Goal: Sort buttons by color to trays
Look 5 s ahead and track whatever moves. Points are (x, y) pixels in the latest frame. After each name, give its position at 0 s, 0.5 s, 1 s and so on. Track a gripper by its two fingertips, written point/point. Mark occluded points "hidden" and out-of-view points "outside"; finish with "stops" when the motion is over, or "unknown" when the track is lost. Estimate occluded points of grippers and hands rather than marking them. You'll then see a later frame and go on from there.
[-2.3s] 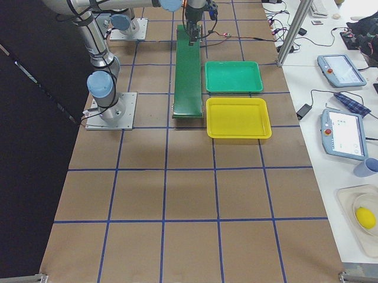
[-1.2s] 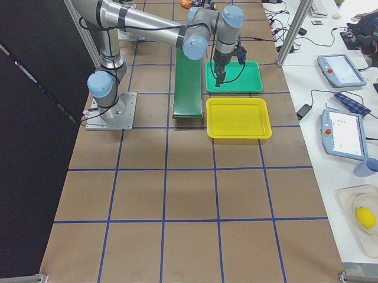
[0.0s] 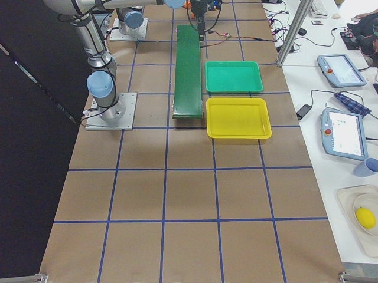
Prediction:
plain orange cylinder: (189, 8) hidden hidden hidden (189, 31) (188, 33) (187, 36) (186, 37) (187, 38) (187, 40) (187, 42)
robot's left gripper: (198, 14)/(194, 18) (197, 15)/(195, 17) (199, 16)/(194, 18) (192, 22)/(186, 24) (195, 21)/(186, 23) (198, 2)/(190, 6) outside outside/(181, 3) (184, 5)/(181, 8) (186, 4)/(183, 6) (197, 5)/(192, 7)

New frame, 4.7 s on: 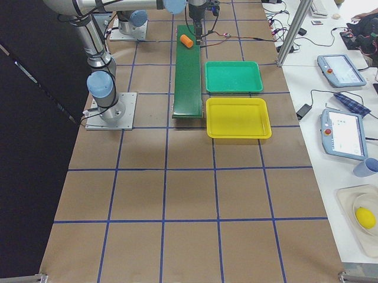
plain orange cylinder: (187, 41) (187, 43) (187, 44) (187, 46) (187, 47) (188, 49) (189, 50) (188, 52) (188, 54) (188, 56) (188, 58)
orange cylinder with white print: hidden hidden hidden hidden (187, 38) (188, 39) (190, 39) (188, 42) (187, 44) (187, 46) (188, 47)
robot's left gripper: (189, 2)/(186, 4) (198, 9)/(193, 11) (196, 20)/(190, 22) (196, 18)/(187, 22) (203, 3)/(197, 7) outside/(209, 4) (214, 7)/(211, 12) (211, 11)/(210, 13) (205, 10)/(205, 12) (191, 22)/(190, 24) (191, 26)/(188, 30)

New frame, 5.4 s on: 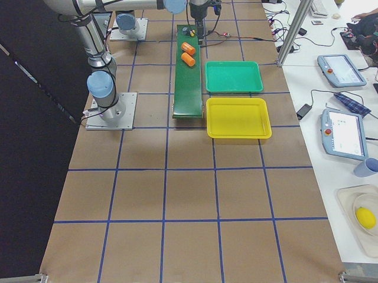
plain orange cylinder: (188, 60) (188, 62) (188, 64) (188, 66) (188, 68) (188, 70) (188, 72) (188, 74) (187, 77) (187, 81) (187, 83)
orange cylinder with white print: (188, 48) (188, 50) (188, 52) (188, 54) (188, 56) (188, 58) (188, 60) (188, 63) (189, 66) (189, 67) (189, 70)
yellow push button: (188, 32) (188, 34) (188, 36) (188, 38) (188, 39) (188, 41) (188, 42) (188, 43) hidden hidden hidden
robot's left gripper: (201, 10)/(199, 16) outside/(206, 3) outside/(207, 4) (211, 2)/(207, 6) (207, 4)/(206, 6) (193, 17)/(193, 20) (189, 25)/(189, 29) (201, 6)/(200, 13) outside/(205, 1) outside/(202, 2) outside/(200, 4)
robot's right gripper: (198, 34)/(200, 45) (201, 37)/(203, 48) (203, 40)/(205, 50) (203, 38)/(205, 48) (199, 39)/(201, 49) (200, 55)/(203, 66) (201, 71)/(206, 84) (192, 80)/(199, 92) (180, 82)/(191, 91) (178, 80)/(193, 86) (178, 81)/(193, 87)

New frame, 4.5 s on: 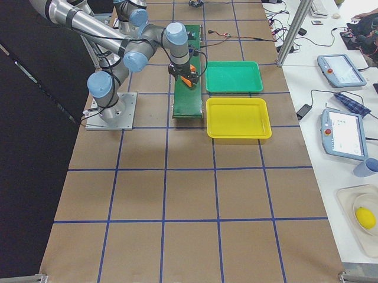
plain orange cylinder: (187, 81) (187, 83) (188, 85) (188, 87) (188, 89) (189, 91) (189, 94) (189, 96) (189, 98) (189, 101) (189, 104)
orange cylinder with white print: (189, 67) (189, 70) (189, 72) (189, 74) (189, 76) (188, 79) (188, 81) (188, 83) (188, 85) (188, 88) (188, 90)
robot's left gripper: outside/(202, 3) outside/(200, 4) outside/(199, 5) (198, 1)/(199, 5) outside/(201, 0) (198, 10)/(198, 15) (191, 24)/(190, 30) (196, 12)/(196, 18) outside/(201, 6) outside (195, 3)/(193, 6)
robot's right gripper: (178, 80)/(193, 86) (178, 82)/(193, 87) (179, 82)/(192, 91) (182, 79)/(191, 91) (185, 76)/(190, 89) (186, 69)/(189, 82) (187, 73)/(187, 85) (186, 73)/(186, 84) (187, 67)/(187, 78) (188, 65)/(188, 75) (190, 65)/(189, 76)

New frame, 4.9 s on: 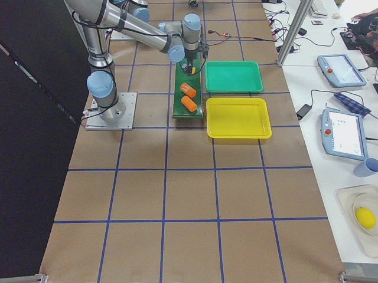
plain orange cylinder: (189, 104) (190, 105) (192, 107) (193, 108) (194, 110) (193, 123) (191, 142) (198, 149) (202, 153) stops
orange cylinder with white print: (188, 90) (189, 92) (190, 94) (190, 95) (191, 97) (191, 99) (190, 103) (190, 106) (190, 108) (190, 111) (191, 122)
yellow push button: (189, 70) (200, 75) (211, 80) (222, 86) (229, 97) (234, 109) (237, 121) stops
green push button: hidden hidden hidden (189, 60) (189, 61) (189, 63) (189, 65) (189, 67) (190, 69) (193, 69) (203, 71)
robot's left gripper: (196, 2)/(194, 6) (195, 6)/(192, 9) (197, 7)/(194, 9) (199, 14)/(197, 17) (194, 26)/(193, 29) (195, 22)/(194, 27) (199, 9)/(197, 15) outside/(198, 1) outside stops
robot's right gripper: (190, 65)/(189, 75) (190, 70)/(189, 75) (199, 70)/(199, 75) (220, 82)/(221, 86) (232, 95)/(234, 101) (224, 81)/(227, 93) (202, 67)/(203, 79) (191, 62)/(191, 73) (188, 65)/(188, 75) (193, 68)/(193, 71) (217, 55)/(217, 59)

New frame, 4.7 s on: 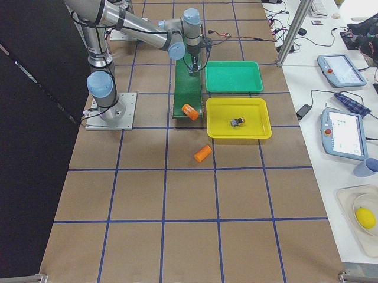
orange cylinder with white print: (190, 111) (191, 127) (192, 143) (193, 154) stops
green push button: (194, 68) (207, 72) (221, 75) (231, 77) stops
yellow push button: hidden hidden hidden (194, 49) hidden hidden hidden hidden hidden hidden (193, 64)
robot's right gripper: (198, 65)/(199, 69) (224, 52)/(225, 55) (229, 49)/(230, 55) (226, 48)/(228, 59) (209, 58)/(211, 69) (187, 73)/(189, 84) (180, 76)/(188, 86) (179, 81)/(193, 85) (178, 84)/(193, 87) (181, 78)/(196, 80) (181, 70)/(195, 71)

